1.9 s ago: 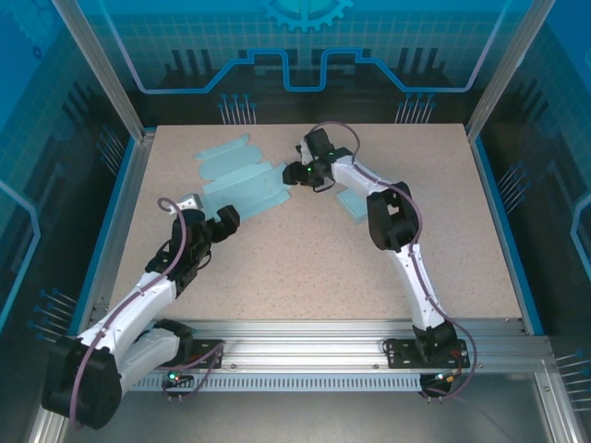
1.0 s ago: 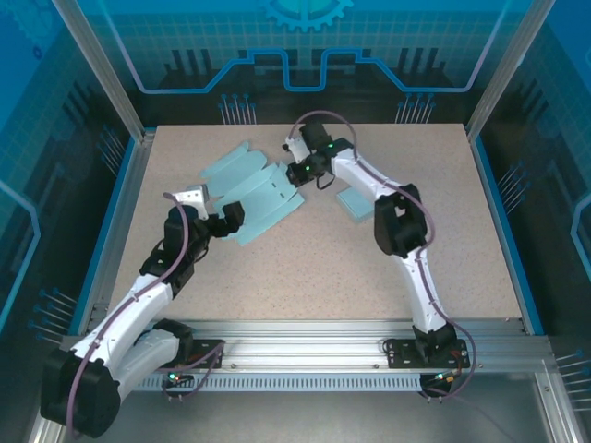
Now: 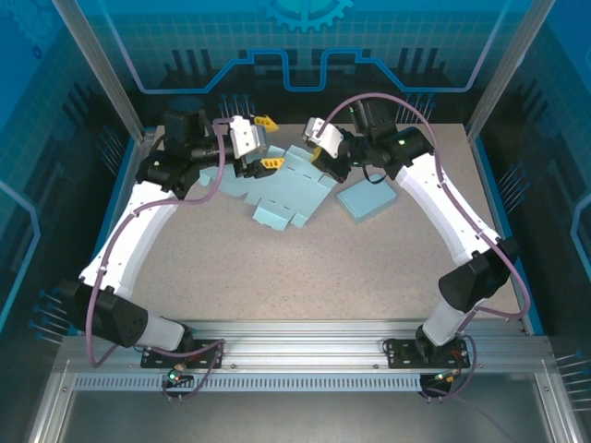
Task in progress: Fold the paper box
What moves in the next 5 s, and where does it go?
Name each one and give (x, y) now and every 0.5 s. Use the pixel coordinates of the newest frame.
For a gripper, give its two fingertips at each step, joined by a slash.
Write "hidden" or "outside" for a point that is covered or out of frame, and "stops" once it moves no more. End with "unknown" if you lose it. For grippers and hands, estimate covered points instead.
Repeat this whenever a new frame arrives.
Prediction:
light blue paper box blank: (274, 180) (280, 173) (277, 175) (275, 178) (272, 183) (268, 187) (274, 197) (282, 207) (285, 216) (279, 222) (286, 231)
robot's left gripper: (278, 130)/(284, 159) (300, 145)/(301, 171) (300, 159)/(301, 163) (292, 165)/(292, 166) (263, 160)/(264, 160) (255, 155)/(255, 155) (236, 144)/(245, 161) (215, 143)/(241, 174) (225, 151)/(248, 175) (227, 163)/(249, 187) (238, 176)/(251, 195)
robot's right gripper: (313, 161)/(313, 160) (313, 164)/(313, 163) (314, 168)/(314, 168) (315, 181)/(320, 165) (324, 194)/(337, 168) (317, 182)/(325, 164) (321, 170)/(322, 170) (324, 178)/(324, 178) (313, 186)/(313, 186) (297, 189)/(297, 189) (300, 195)/(300, 194)

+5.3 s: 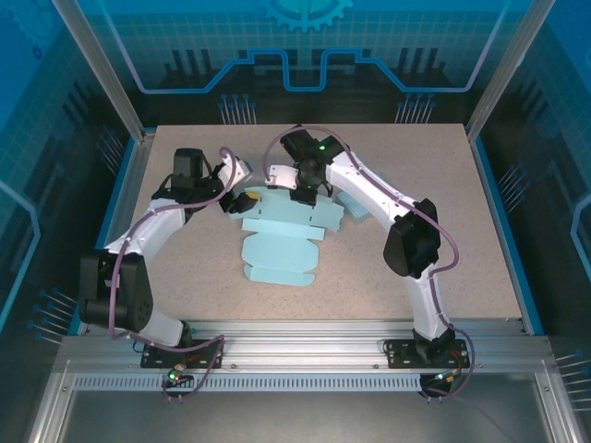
light blue paper box blank: (284, 232) (282, 233) (286, 238) (285, 235) (276, 234) (276, 232) (276, 232) (275, 232) (274, 232) (275, 229) (287, 248)
robot's left gripper: (247, 176)/(258, 195) (259, 190)/(259, 190) (262, 201)/(262, 202) (260, 197)/(260, 197) (259, 194)/(259, 194) (258, 193)/(259, 193) (258, 193)/(258, 193) (258, 192)/(258, 193) (259, 192)/(259, 192) (259, 192)/(259, 192) (261, 198)/(269, 213)
robot's right gripper: (297, 196)/(297, 196) (296, 197)/(297, 196) (308, 176)/(322, 164) (307, 186)/(326, 186) (300, 190)/(316, 196) (303, 188)/(319, 195) (303, 191)/(316, 198) (299, 191)/(312, 199) (296, 196)/(308, 205) (296, 191)/(305, 198) (297, 190)/(303, 194)

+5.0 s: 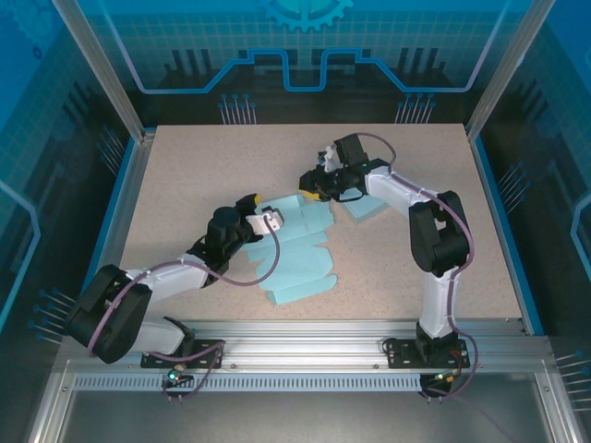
light blue paper box blank: (287, 248) (287, 248) (287, 248) (287, 248) (289, 249) (293, 236) (295, 227) (296, 231) (296, 231) (298, 233) (295, 226)
robot's left gripper: (261, 198)/(269, 213) (266, 188)/(275, 207) (264, 183)/(274, 201) (266, 199)/(275, 211) (267, 208)/(271, 214) (268, 199)/(268, 199) (267, 194)/(268, 194) (265, 195)/(274, 206) (263, 197)/(272, 207) (259, 207)/(262, 209) (258, 202)/(258, 202)
robot's right gripper: (297, 190)/(303, 194) (305, 195)/(314, 199) (320, 198)/(337, 201) (325, 202)/(346, 205) (329, 201)/(350, 204) (332, 197)/(360, 200) (334, 200)/(363, 203) (336, 198)/(365, 202) (337, 199)/(366, 203) (338, 199)/(367, 203) (339, 204)/(369, 208)

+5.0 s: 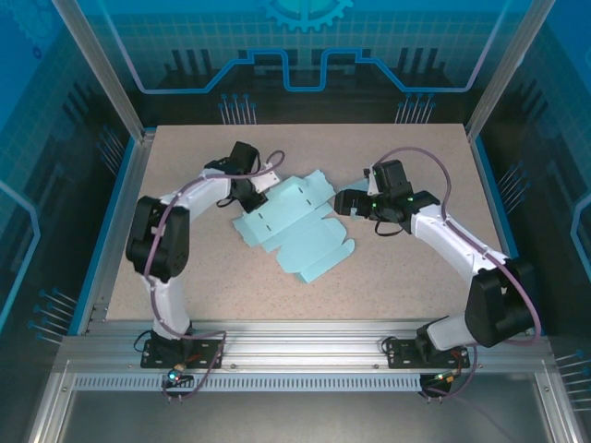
light blue paper box blank: (295, 226) (285, 198) (288, 194) (295, 203) (283, 204) (277, 205) stops
robot's left gripper: (258, 201)/(258, 201) (254, 173)/(254, 173) (259, 161)/(259, 161) (274, 182)/(274, 182) (254, 183)/(254, 183) stops
robot's right gripper: (340, 204)/(369, 208) (338, 199)/(367, 202) (347, 196)/(376, 202) (351, 195)/(374, 201) (334, 187)/(349, 190) (306, 185)/(314, 186) (304, 192)/(316, 194) (304, 192)/(316, 195) (305, 194)/(313, 197) (304, 190)/(311, 193) (295, 197)/(301, 199)

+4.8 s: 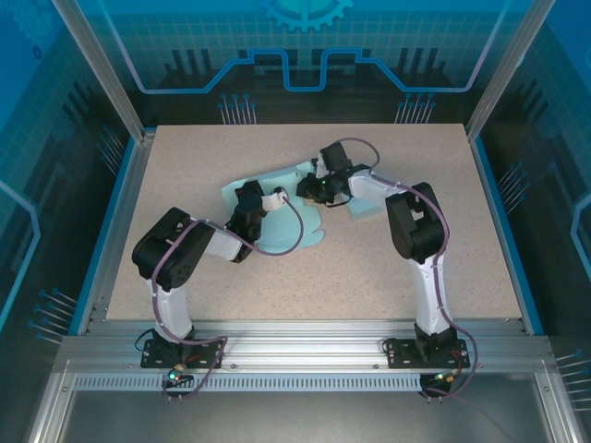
light blue paper box blank: (277, 205) (281, 209) (288, 215) (292, 220) (290, 223) (289, 224) (289, 224) (288, 225) (288, 225) (290, 224) (293, 222)
robot's left gripper: (255, 182)/(255, 182) (259, 183)/(259, 183) (266, 188)/(266, 188) (272, 193)/(272, 193) (272, 194)/(272, 194) stops
robot's right gripper: (297, 195)/(302, 197) (301, 202)/(308, 204) (332, 203)/(341, 206) (352, 196)/(358, 198) (334, 182)/(339, 183) (329, 196)/(335, 197) (328, 191)/(334, 191) (323, 197)/(329, 196) (320, 206)/(327, 204) (317, 210)/(326, 207) (311, 200)/(320, 196)

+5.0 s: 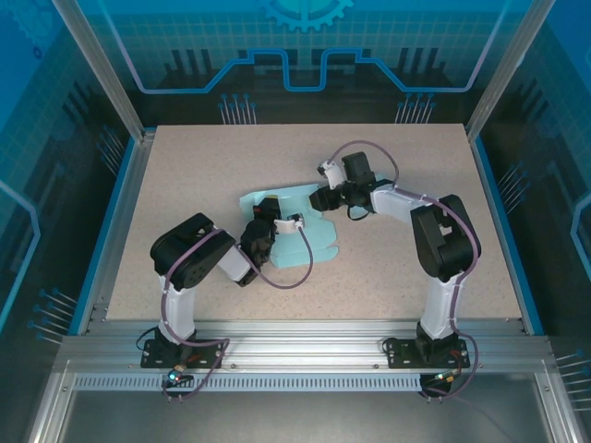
light blue paper box blank: (293, 222) (302, 222) (315, 222) (317, 223) (316, 223) (312, 221) (308, 219) stops
robot's left gripper: (275, 197)/(275, 197) (277, 197)/(278, 197) (288, 182)/(301, 201) (258, 169)/(292, 183) (221, 216)/(255, 215) (232, 215)/(264, 211) (236, 208)/(267, 203) (235, 206)/(265, 199) (243, 201)/(272, 193) (240, 213)/(268, 202) (250, 233)/(271, 219)
robot's right gripper: (311, 200)/(320, 196) (316, 201)/(322, 198) (326, 199)/(328, 198) (332, 199)/(333, 199) (332, 199)/(333, 199) (328, 198)/(330, 197) stops

